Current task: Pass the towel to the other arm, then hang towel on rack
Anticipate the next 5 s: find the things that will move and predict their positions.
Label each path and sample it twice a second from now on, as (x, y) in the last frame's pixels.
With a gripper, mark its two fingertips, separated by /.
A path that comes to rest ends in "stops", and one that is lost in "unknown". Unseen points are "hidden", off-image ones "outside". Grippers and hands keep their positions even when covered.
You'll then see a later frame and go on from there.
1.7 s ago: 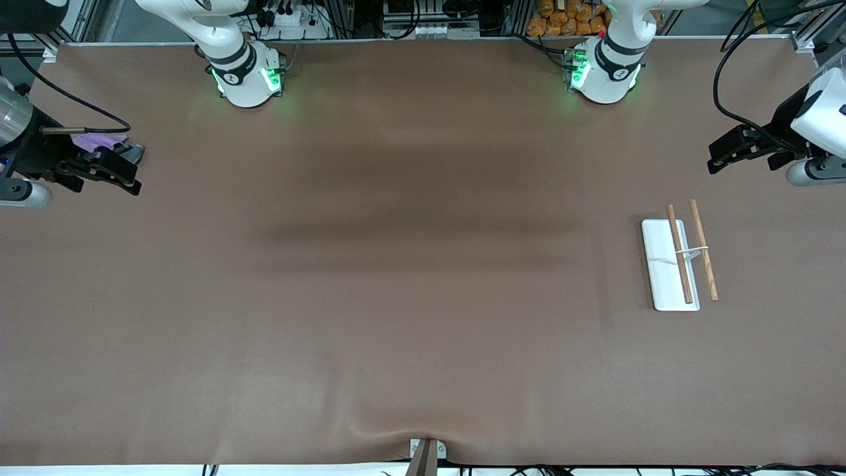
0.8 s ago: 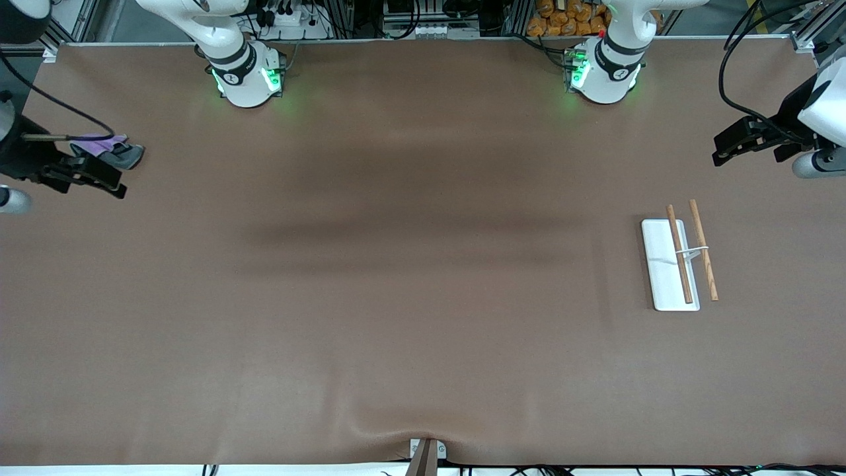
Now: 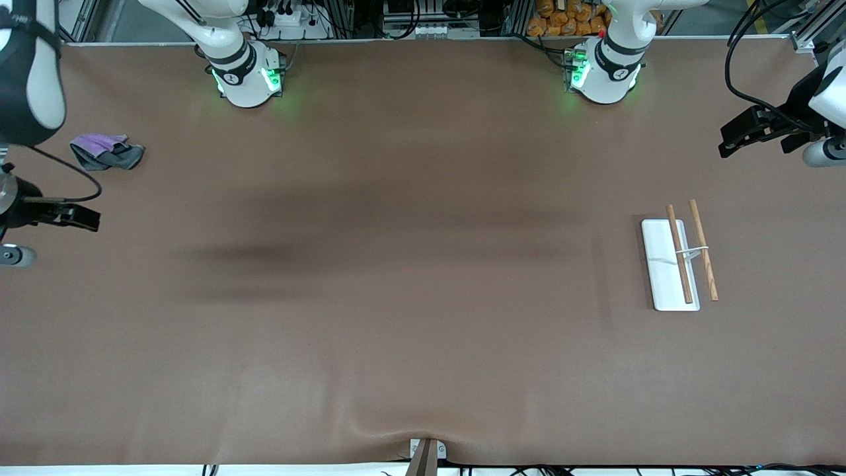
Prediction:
robot's right gripper: (40, 220)/(94, 225) (4, 224)/(52, 235) outside/(33, 223) outside/(35, 197) (19, 174)/(48, 183) (42, 176)/(65, 183) (62, 164)/(79, 170) (75, 157)/(86, 161) (81, 156)/(83, 157) (80, 154)/(80, 154) (64, 156)/(64, 156)

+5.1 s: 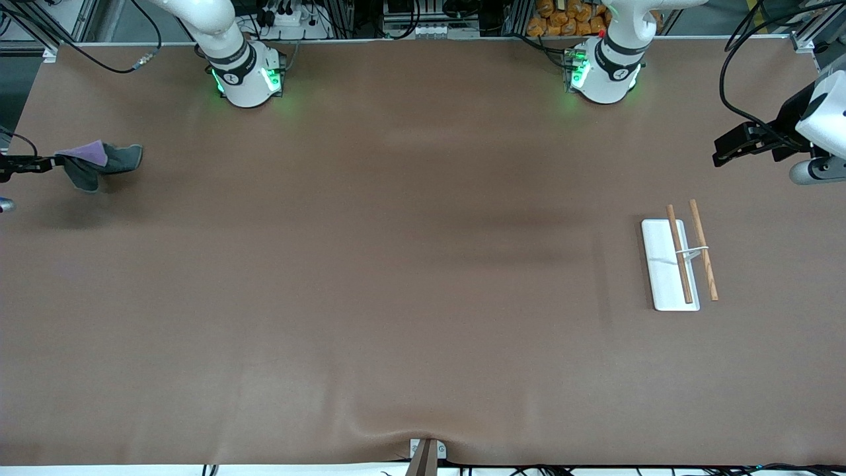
purple and grey towel: (97, 163) (112, 173) (133, 182) (183, 186) (234, 188) (294, 193) (357, 204) (413, 221) (453, 241) (470, 253) (473, 254)
robot's left gripper: (717, 162)/(772, 157) (716, 166)/(770, 161) (701, 210)/(752, 205) (650, 231)/(699, 228) (595, 248)/(640, 239) (565, 253)/(607, 238) (524, 256)/(561, 238) (499, 252)/(533, 232) (495, 256)/(526, 232) (501, 269)/(528, 240) (502, 290)/(525, 259)
robot's right gripper: (62, 156)/(63, 157) (64, 152)/(64, 152) (95, 153)/(95, 153) (154, 158)/(154, 159) (215, 158)/(215, 158) (276, 165)/(276, 165) (346, 177)/(347, 178) (415, 196)/(415, 197) (450, 221)/(450, 221) (470, 231)/(470, 232) (472, 232)/(472, 233)

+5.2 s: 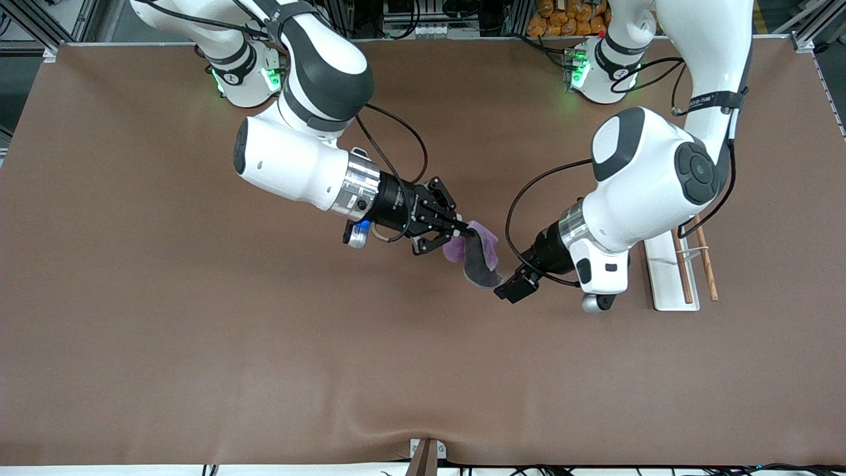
robot's left gripper: (499, 294)/(520, 261) (471, 277)/(494, 246) (478, 264)/(502, 231) (482, 255)/(508, 223) (488, 253)/(515, 222) (490, 250)/(516, 219) (491, 247)/(513, 222) (491, 246)/(511, 222) (491, 244)/(509, 224) (492, 245)/(506, 230) (496, 242)/(502, 236)

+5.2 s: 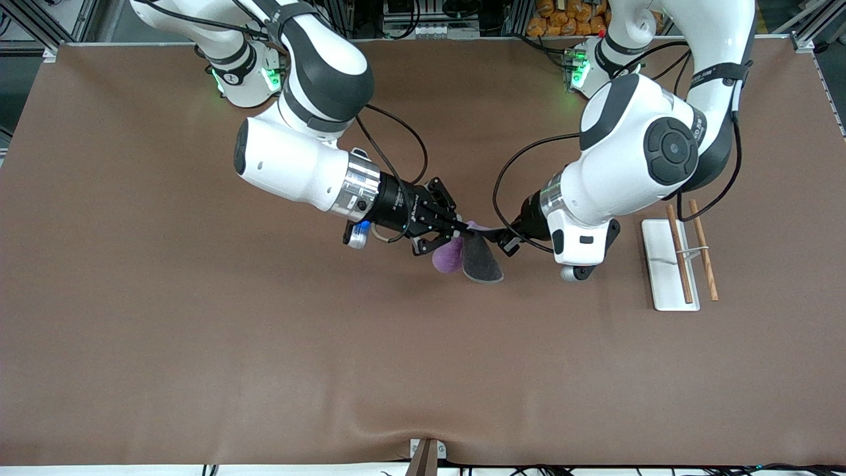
purple and grey towel: (469, 254) (479, 255) (562, 267) (586, 253) (619, 247) (652, 241) (676, 237) (684, 235) stops
robot's left gripper: (499, 240)/(500, 238) (516, 247)/(517, 246) (558, 245)/(559, 245) (631, 239)/(631, 239) (688, 237)/(689, 237) (701, 229)/(702, 229) (726, 225)/(727, 225) (745, 222)/(746, 222) (755, 222)/(756, 222) (762, 224)/(763, 224) (765, 225)/(765, 225)
robot's right gripper: (472, 233)/(472, 233) (472, 233)/(472, 234) (470, 221)/(466, 249) (453, 204)/(450, 253) (425, 190)/(430, 239) (370, 187)/(389, 229) (308, 179)/(340, 207) (232, 189)/(272, 205) (177, 199)/(224, 206) (108, 215)/(155, 217) (91, 207)/(136, 209)

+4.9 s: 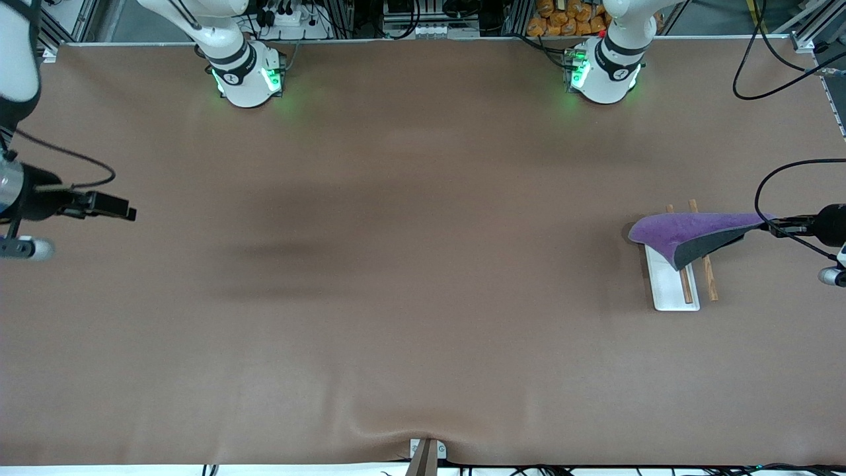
robot's left gripper: (764, 225)/(764, 225) (767, 226)/(768, 226) (771, 229)/(771, 229) (772, 232)/(772, 232) (776, 235)/(788, 235) (786, 239)/(822, 240) (802, 242)/(845, 244) (775, 238)/(825, 236) (747, 217)/(802, 217) (736, 188)/(795, 188) (728, 175)/(786, 175)
robot's right gripper: (87, 213)/(133, 215) (102, 183)/(147, 184) (81, 188)/(129, 185) (65, 187)/(116, 183) (59, 186)/(111, 183) (60, 186)/(113, 182) (83, 187)/(138, 179) (80, 187)/(134, 179) (77, 187)/(132, 179) (67, 187)/(123, 181) (66, 187)/(122, 181)

